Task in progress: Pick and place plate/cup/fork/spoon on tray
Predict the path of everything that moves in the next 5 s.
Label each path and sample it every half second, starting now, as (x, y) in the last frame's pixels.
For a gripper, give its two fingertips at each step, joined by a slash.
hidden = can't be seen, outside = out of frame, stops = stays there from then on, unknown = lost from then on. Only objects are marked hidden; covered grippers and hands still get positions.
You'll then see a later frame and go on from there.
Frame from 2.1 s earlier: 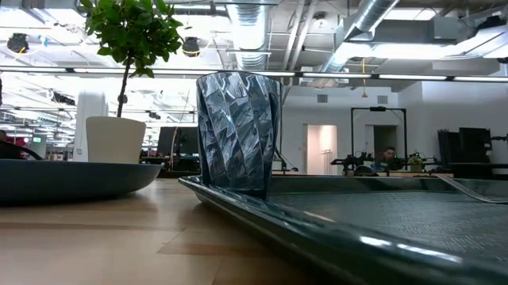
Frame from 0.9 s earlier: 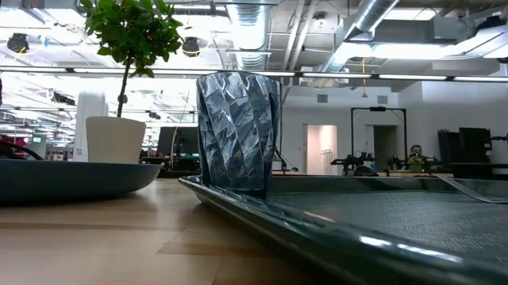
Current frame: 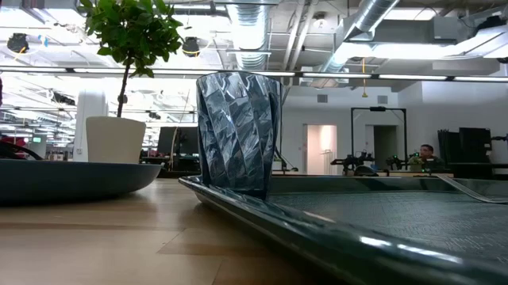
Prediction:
metal spoon with wooden handle: hidden hidden (391, 9) (430, 45) (464, 97) (478, 142) (480, 131) (478, 147) (475, 151) (469, 150) (470, 178)
robot's left gripper: outside outside outside (376, 48)/(376, 48) (430, 98)/(430, 98) (435, 127)/(435, 127) (441, 118)/(441, 118) (438, 128)/(438, 128) (432, 131)/(432, 131) (429, 128)/(441, 121) (427, 127)/(446, 116)

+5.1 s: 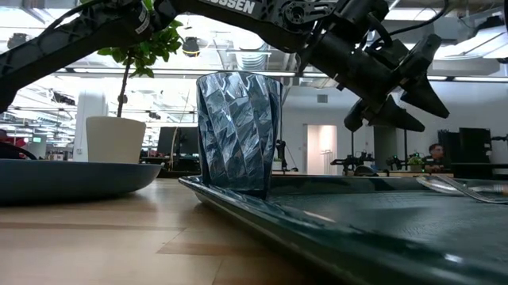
metal spoon with wooden handle: (471, 188) (473, 190) (473, 190) (473, 190) (473, 190) (473, 190) (474, 190) (475, 182) (484, 168) (496, 170) (492, 182)
robot's left gripper: (426, 128)/(448, 116) (407, 78)/(427, 52) outside outside outside outside outside outside outside outside outside
robot's right gripper: outside outside (466, 84)/(474, 87) (492, 162)/(500, 160) (470, 163)/(479, 162) (478, 190)/(486, 187) (484, 193)/(489, 191) (491, 188)/(493, 187) outside outside outside

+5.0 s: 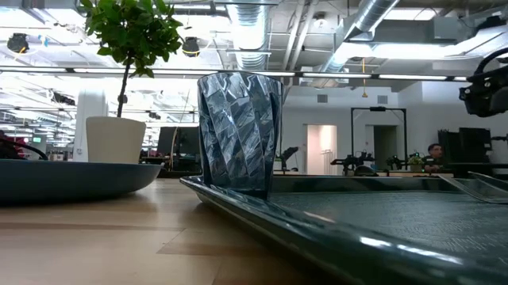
blue plate: (71, 180) (71, 180) (71, 180) (71, 180) (71, 180) (71, 180) (71, 180) (71, 180) (66, 179) (71, 180) (73, 140)
robot's left gripper: outside outside outside outside outside (193, 6)/outside (135, 60)/(144, 49) (91, 156)/(100, 158) (92, 178)/(104, 178) (114, 156)/(126, 153) (92, 172)/(103, 171)
robot's right gripper: outside outside outside outside outside (498, 89)/(501, 98) (495, 88)/(497, 97) (485, 89)/(487, 97) (482, 89)/(484, 97) stops

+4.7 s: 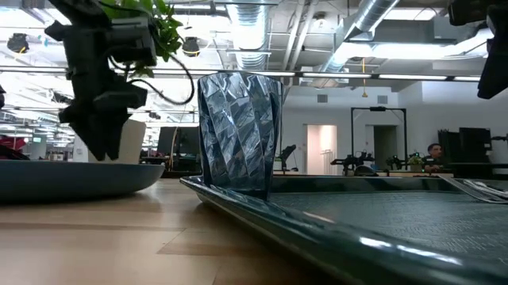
blue plate: (74, 180) (73, 112) (70, 165) (73, 183) (73, 183) (73, 183) (86, 175) (94, 165) (85, 151) (83, 127) hidden
robot's left gripper: (104, 159)/(115, 159) (81, 178)/(93, 176) (94, 175)/(109, 167) (104, 164)/(112, 155) (90, 167)/(96, 161) (71, 180)/(76, 176) (74, 178)/(74, 178) (72, 163)/(72, 163) (58, 131)/(58, 131) (62, 74)/(62, 74) outside
robot's right gripper: (482, 88)/(483, 97) (482, 88)/(483, 96) (482, 88)/(483, 96) (482, 88)/(483, 96) (477, 87)/(478, 95) (477, 87)/(478, 95) (477, 86)/(478, 94) (466, 82)/(467, 91) (460, 79)/(461, 88) (459, 78)/(459, 87) (457, 77)/(457, 86)

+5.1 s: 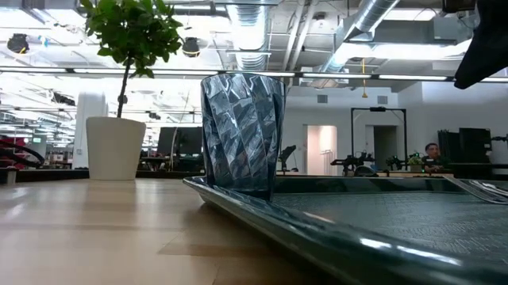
blue plate: hidden hidden hidden (337, 6) (341, 15) (348, 29) (355, 43) (369, 66) (383, 92) (389, 146) (392, 189)
robot's left gripper: outside outside outside outside (230, 14)/(230, 14) (228, 23)/(228, 23) (211, 52)/(211, 52) (237, 137)/(237, 137) (247, 156)/(247, 156) (239, 163)/(254, 154) (233, 160)/(276, 133)
robot's right gripper: (457, 77)/(457, 85) (456, 75)/(456, 84) (506, 86)/(499, 94) outside outside outside outside outside outside outside outside

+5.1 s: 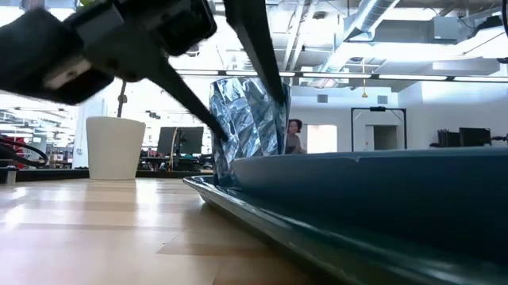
robot's left gripper: (231, 144)/(277, 114) outside outside outside outside outside outside outside (126, 56)/(111, 43) (131, 69)/(120, 54) (130, 69)/(120, 54)
robot's right gripper: outside outside outside outside outside outside (421, 8)/(411, 22) (402, 66)/(397, 77) stops

